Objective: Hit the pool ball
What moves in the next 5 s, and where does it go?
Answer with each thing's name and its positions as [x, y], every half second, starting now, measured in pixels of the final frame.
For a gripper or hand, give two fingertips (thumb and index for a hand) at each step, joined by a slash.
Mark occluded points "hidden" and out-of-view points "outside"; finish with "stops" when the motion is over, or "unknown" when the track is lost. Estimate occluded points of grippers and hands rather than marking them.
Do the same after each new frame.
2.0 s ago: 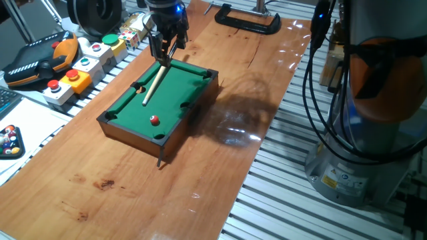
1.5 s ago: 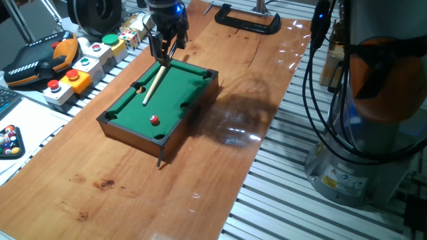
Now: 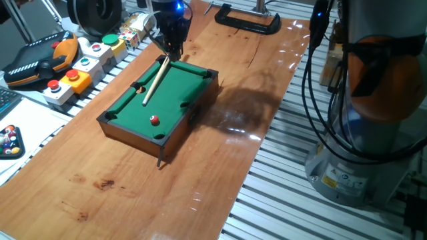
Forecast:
human hand: outside [8, 67]/[13, 58] [93, 81]/[101, 79] [128, 88]/[141, 89] [137, 88]/[151, 89] outside outside outside outside outside outside
gripper: [175, 59]/[176, 59] [179, 55]/[179, 55] [182, 52]/[182, 52] [183, 52]/[183, 52] [184, 50]/[184, 50] [183, 51]/[183, 50] [182, 53]/[182, 53] [177, 57]/[177, 57] [176, 60]/[176, 60] stops

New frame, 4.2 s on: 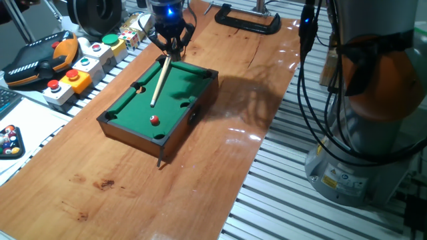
gripper: [176, 60]/[176, 60] [175, 62]/[176, 62] [174, 65]/[174, 65] [173, 68]/[173, 68] [172, 72]/[172, 72] stops

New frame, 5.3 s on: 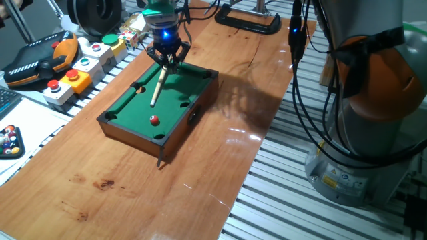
gripper: [173, 72]/[173, 72] [173, 72]/[173, 72] [173, 72]/[173, 72] [172, 72]/[173, 72] [167, 70]/[169, 70] [158, 67]/[171, 68] [155, 66]/[171, 66] [155, 65]/[171, 66] [157, 66]/[172, 67] stops

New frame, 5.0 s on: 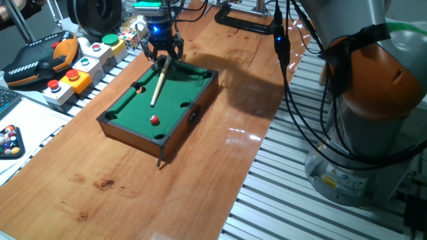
wooden pool cue: [163, 75] [163, 75] [163, 75] [163, 75] [164, 76] [161, 74] [156, 76] [155, 78] [154, 80] stops
gripper: [159, 68]/[173, 69] [159, 69]/[173, 70] [160, 68]/[173, 69] [161, 68]/[172, 69] [164, 68]/[169, 69] [160, 63]/[164, 63] [154, 66]/[159, 65] [153, 68]/[157, 67] [152, 69]/[156, 69] stops

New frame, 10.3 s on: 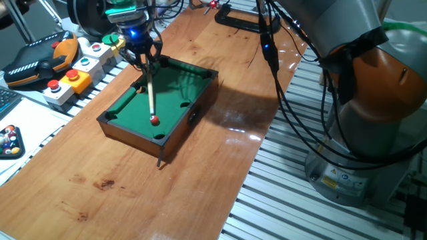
gripper: [146, 73]/[151, 72] [146, 73]/[151, 72] [146, 73]/[151, 72] [146, 73]/[151, 72] [147, 76]/[151, 76] [147, 75]/[152, 75] [150, 72]/[155, 71] [153, 71]/[157, 70] [154, 72]/[158, 72] stops

